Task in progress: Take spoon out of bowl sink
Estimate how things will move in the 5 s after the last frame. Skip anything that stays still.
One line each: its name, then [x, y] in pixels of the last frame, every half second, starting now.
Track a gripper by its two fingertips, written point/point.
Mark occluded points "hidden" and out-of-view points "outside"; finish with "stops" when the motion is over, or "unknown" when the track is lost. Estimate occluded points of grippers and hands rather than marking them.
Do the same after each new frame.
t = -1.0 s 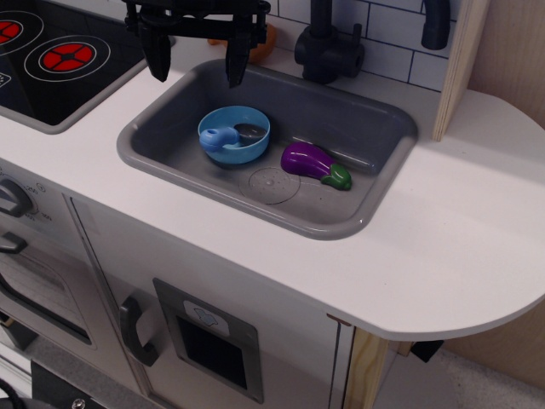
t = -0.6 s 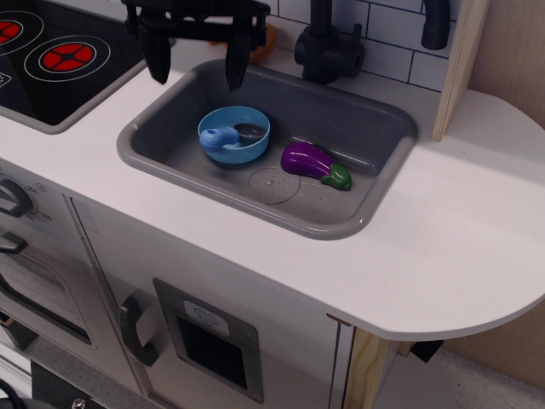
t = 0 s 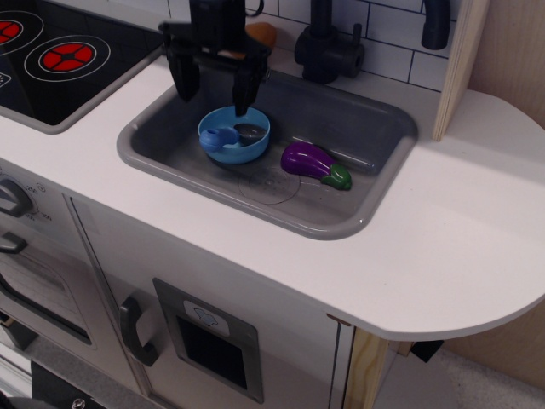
gray spoon with blue handle: [231, 136] [231, 136] [231, 136] [230, 131] [228, 123] [225, 106] [234, 116] [253, 148] [282, 185] [287, 193] [286, 193]
black robot gripper: [187, 101]/[240, 115] [187, 122]/[237, 136] [185, 138]/[232, 153] [188, 143]/[228, 155] [193, 144]/[221, 152] [183, 126]/[208, 138] [179, 125]/[196, 144] [198, 151]/[215, 173] [232, 183]/[250, 201] [228, 179]/[257, 205] [227, 172]/[260, 206]

